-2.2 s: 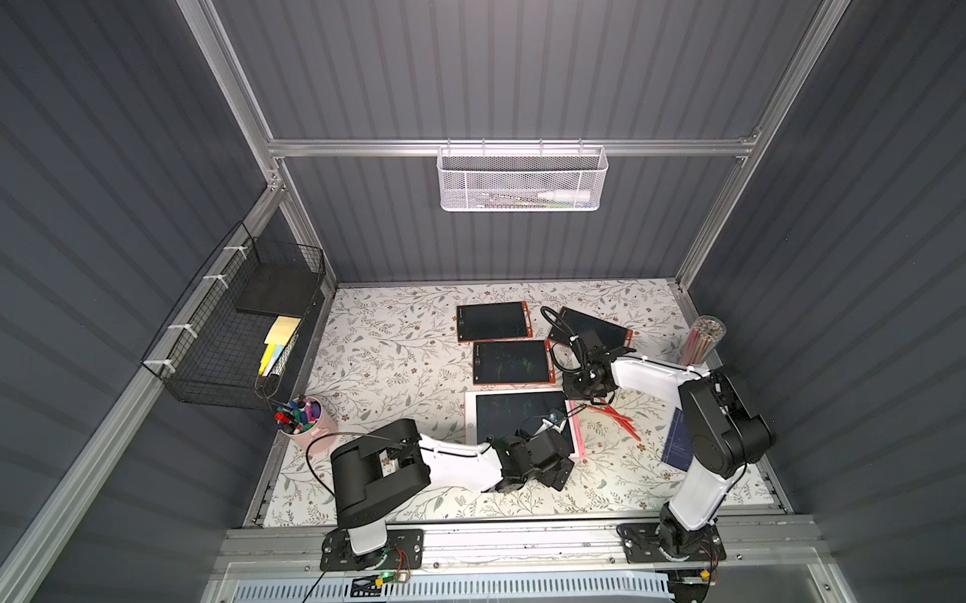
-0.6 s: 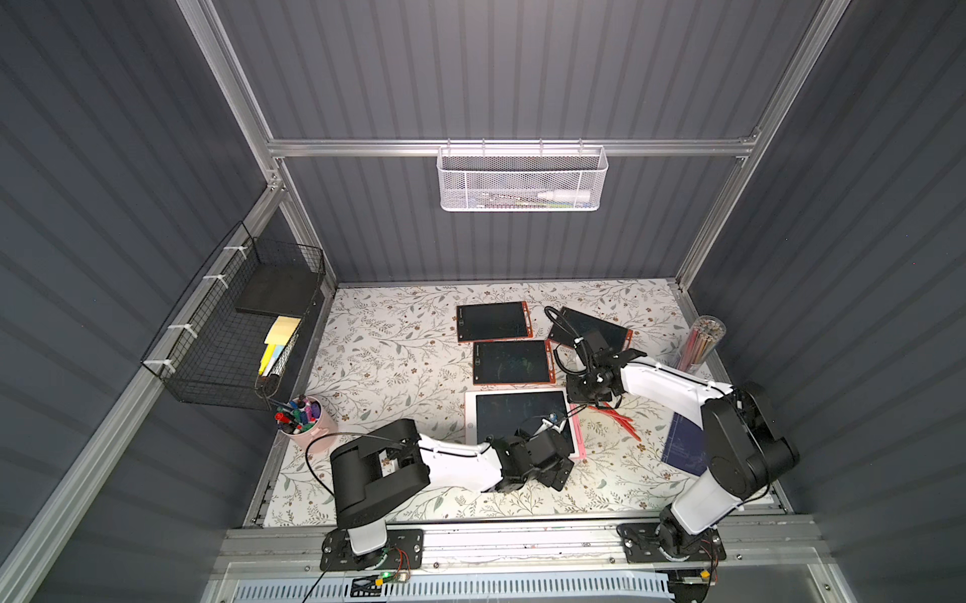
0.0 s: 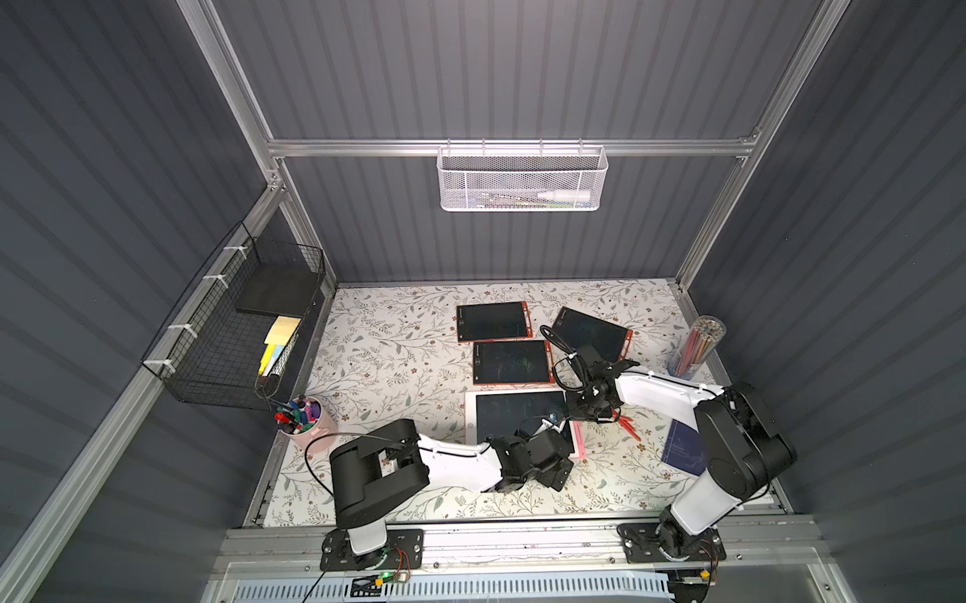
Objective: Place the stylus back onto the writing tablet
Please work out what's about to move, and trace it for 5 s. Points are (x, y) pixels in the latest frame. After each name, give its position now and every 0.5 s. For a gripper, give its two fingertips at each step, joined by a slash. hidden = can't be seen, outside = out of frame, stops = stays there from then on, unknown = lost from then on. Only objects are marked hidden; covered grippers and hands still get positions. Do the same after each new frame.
pink and white writing tablet: (524, 427) (524, 427) (524, 427) (524, 427) (524, 427) (524, 427) (521, 426) (516, 426) (510, 425) (465, 428) (413, 434)
left gripper: (571, 463)/(560, 487) (571, 463)/(560, 487) (571, 463)/(559, 487) (571, 463)/(559, 487) (569, 463)/(557, 487) (566, 464)/(554, 488) (558, 445)/(548, 469) (542, 396)/(535, 420) (525, 347)/(523, 372) (507, 311)/(505, 336) (487, 279)/(487, 304)
right gripper: (572, 416)/(581, 418) (571, 418)/(580, 418) (570, 416)/(579, 417) (569, 415)/(578, 416) (569, 415)/(578, 416) (570, 416)/(579, 417) (568, 417)/(578, 418) (563, 419)/(572, 420) (558, 420)/(567, 422) (516, 418)/(525, 420) (468, 422)/(477, 424)

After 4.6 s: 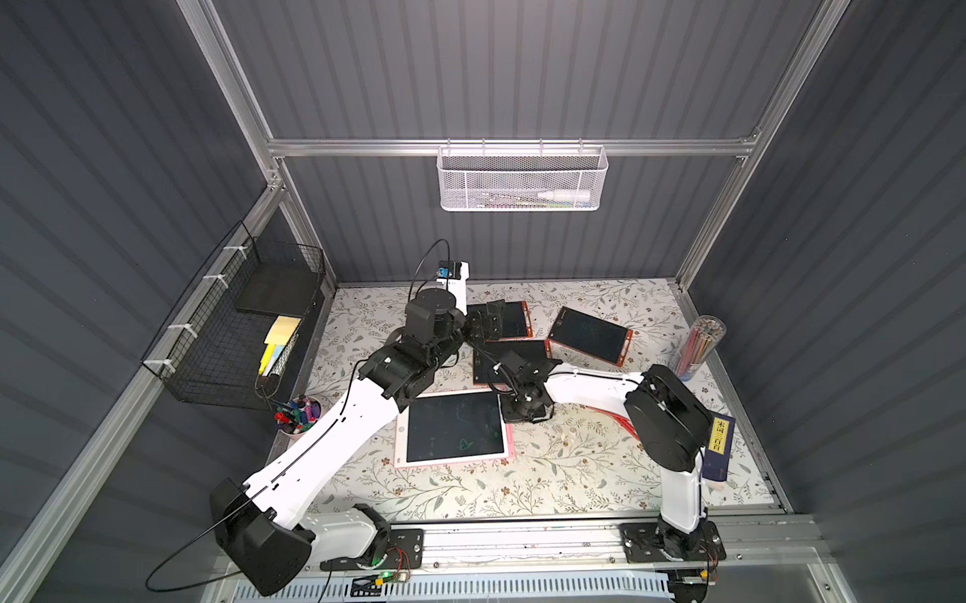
pink and white writing tablet: (454, 428) (403, 436) (377, 439) stops
red-framed writing tablet: (513, 362) (513, 362) (513, 362) (513, 362) (513, 362) (513, 362) (513, 362) (513, 371) (508, 398) (505, 415) (507, 418)
pink cup of pens: (308, 424) (305, 424) (287, 428) stops
left gripper: (503, 305)/(501, 330) (483, 273)/(483, 297) (488, 276)/(487, 298) (491, 277)/(489, 300) (496, 288)/(492, 310) (498, 311)/(493, 332) (499, 333)/(493, 353) (497, 328)/(492, 347) stops
right gripper: (506, 418)/(515, 419) (459, 424)/(468, 425) (446, 429)/(456, 430) (484, 418)/(494, 420) (529, 402)/(538, 404) (537, 386)/(547, 387) (546, 370)/(555, 371) (548, 376)/(557, 378) (543, 403)/(552, 405) (557, 415)/(567, 416) (580, 411)/(591, 412)

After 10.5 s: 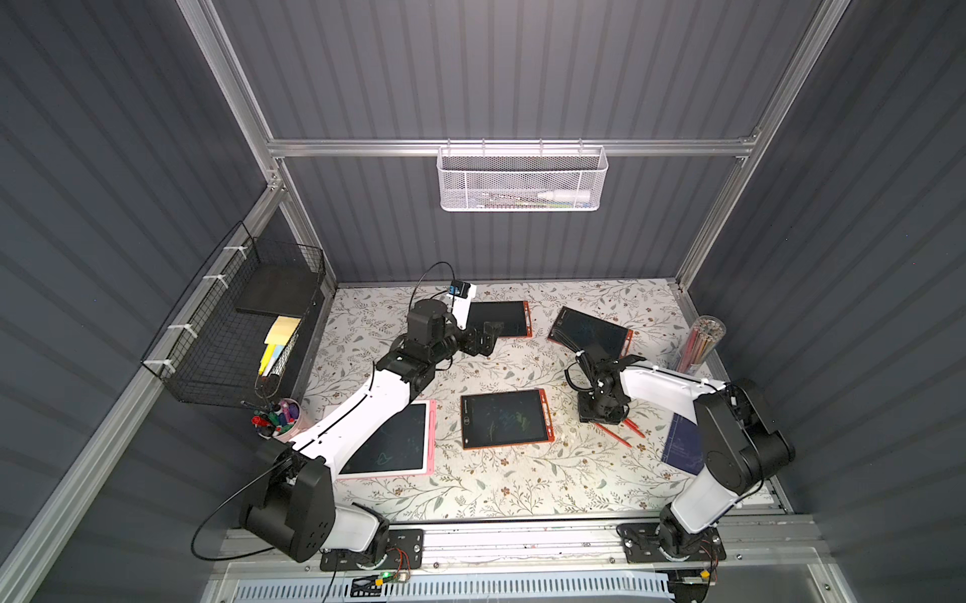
red stylus: (611, 434) (610, 439) (601, 445) (592, 443) (588, 438) (589, 438) (590, 439) (587, 435) (581, 431) stops
left gripper: (500, 330)/(492, 353) (501, 330)/(492, 354) (501, 330)/(492, 354) (502, 330)/(492, 355) (503, 330)/(492, 356) (503, 330)/(492, 356) (503, 330)/(492, 356) (503, 330)/(492, 356) (503, 330)/(492, 356) (509, 355)/(497, 379) (514, 381)/(502, 403)

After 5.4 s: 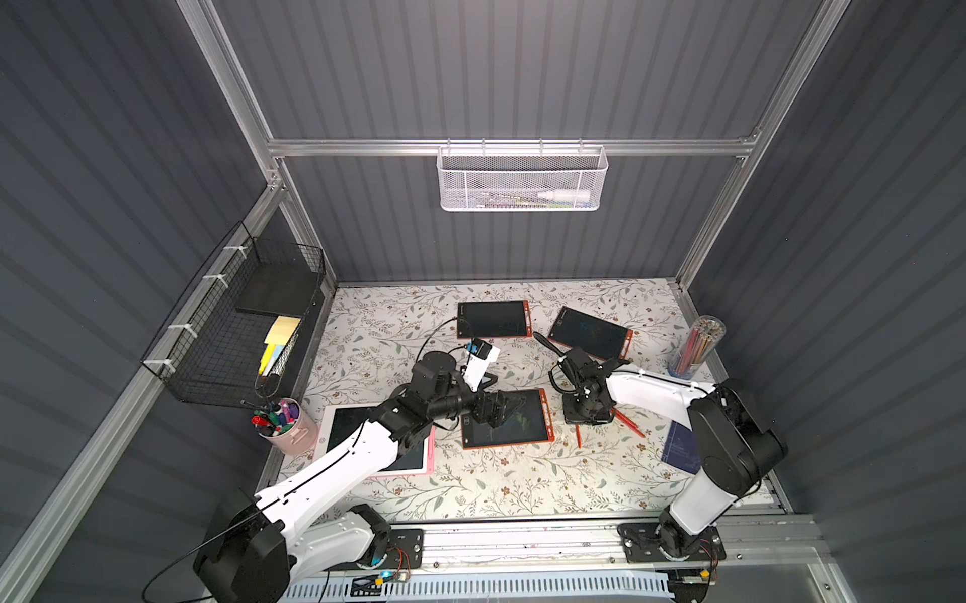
red stylus: (577, 427) (575, 422) (575, 422) (574, 421) (573, 419) (574, 418) (570, 416) (568, 415) (566, 415) (560, 415) (554, 415)
right gripper: (569, 421)/(581, 421) (568, 418)/(580, 418) (568, 419)/(580, 419) (566, 417)/(578, 417) (565, 415)/(577, 415) (564, 416)/(576, 416) (561, 415)/(573, 415) (559, 415)/(571, 415) (557, 415)/(569, 415) (554, 413)/(565, 413) (550, 410)/(560, 411)

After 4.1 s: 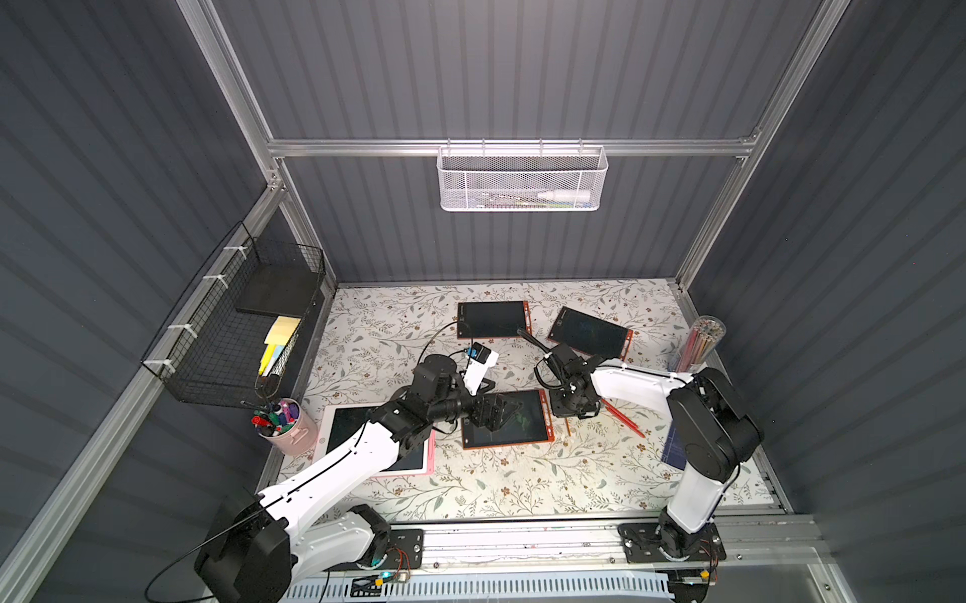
red stylus: (566, 415) (559, 415) (552, 415) stops
right gripper: (557, 415)/(569, 415) (553, 412)/(564, 413) (549, 410)/(559, 411) (547, 409)/(556, 410) (546, 410)/(555, 411) (547, 416)/(556, 418) (550, 426)/(559, 429) (552, 434)/(561, 437) (548, 434)/(557, 437) (548, 433)/(557, 436) (546, 424)/(555, 426)

